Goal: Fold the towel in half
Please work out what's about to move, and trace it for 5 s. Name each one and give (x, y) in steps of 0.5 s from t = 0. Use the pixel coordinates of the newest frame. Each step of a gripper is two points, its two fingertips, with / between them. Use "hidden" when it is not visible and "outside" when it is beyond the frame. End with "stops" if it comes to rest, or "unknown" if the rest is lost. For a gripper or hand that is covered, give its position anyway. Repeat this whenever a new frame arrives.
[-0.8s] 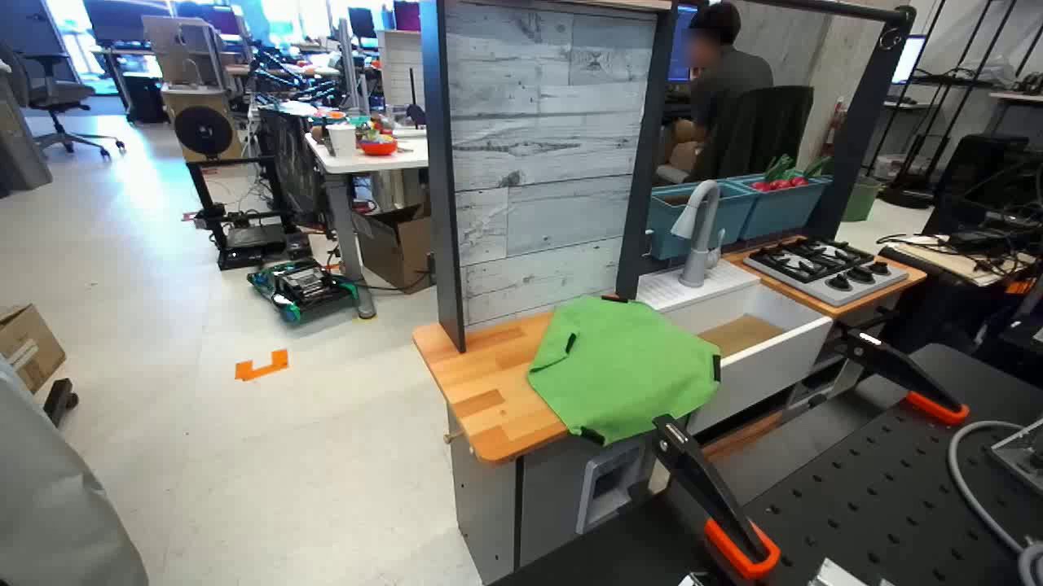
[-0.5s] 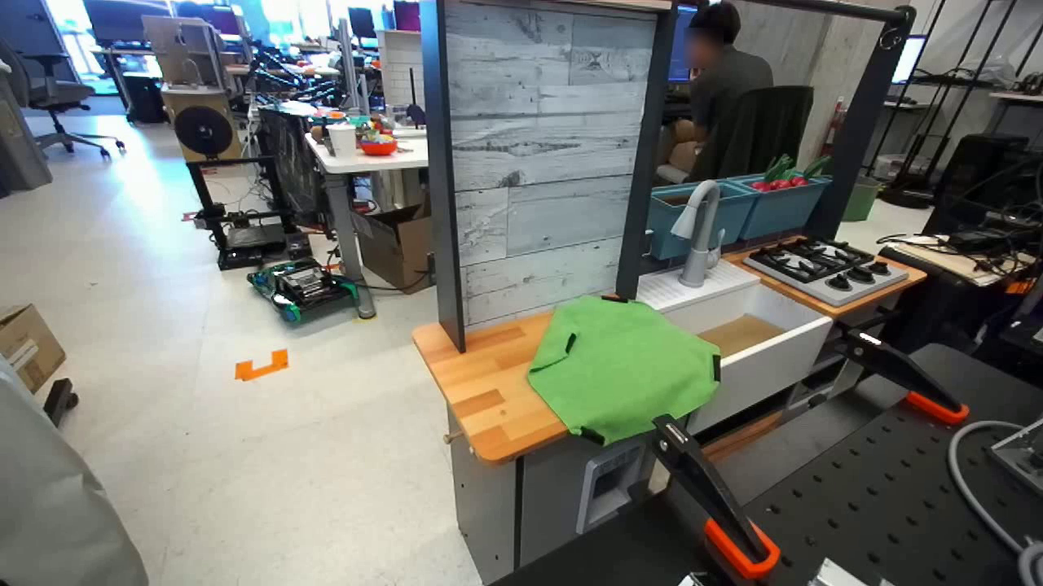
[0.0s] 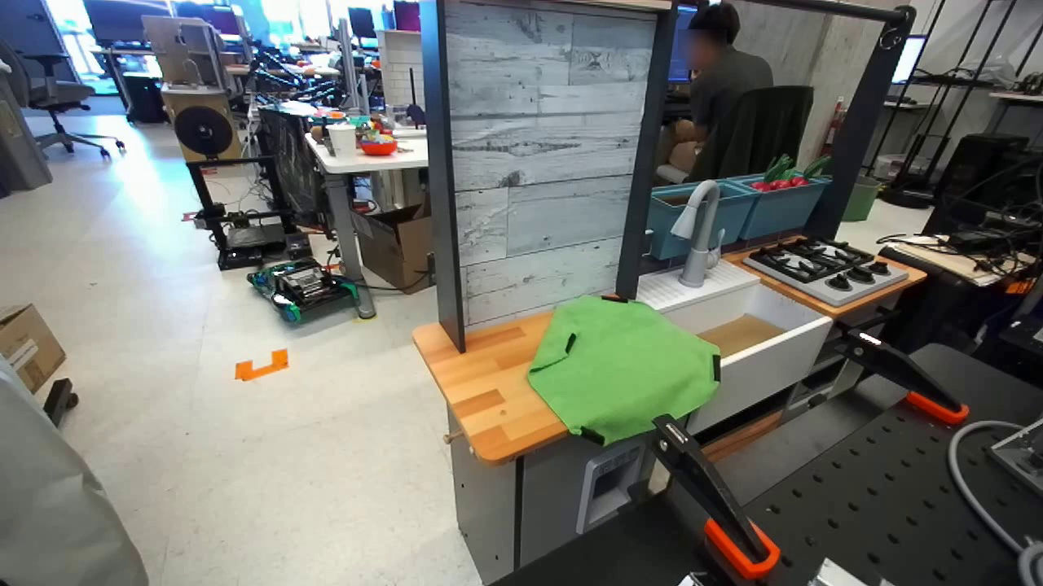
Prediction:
gripper: outside outside outside (761, 166)/(679, 146) (702, 231)/(632, 213) (669, 278)/(608, 260) (644, 316)/(590, 298) (617, 336)/(565, 319) (601, 341)/(552, 324) (591, 343)/(555, 330) (575, 336)/(567, 333)

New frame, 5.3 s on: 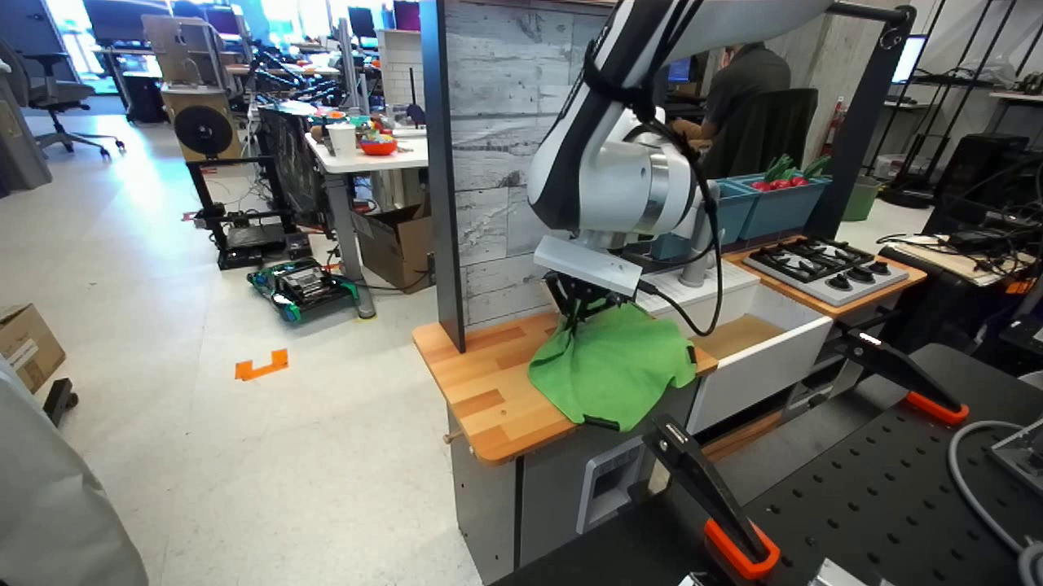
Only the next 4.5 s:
green towel: (610, 365) (601, 361) (592, 353) (611, 361) (632, 370) (648, 378) (652, 382) (656, 386) stops
gripper: (571, 334)/(569, 333) (562, 327)/(559, 326) (559, 303)/(557, 302) (594, 304)/(591, 303) (646, 330)/(643, 329) (686, 358)/(683, 358) (699, 382)/(686, 378) (716, 382)/(670, 369) (717, 372)/(657, 357) (705, 342)/(646, 326)

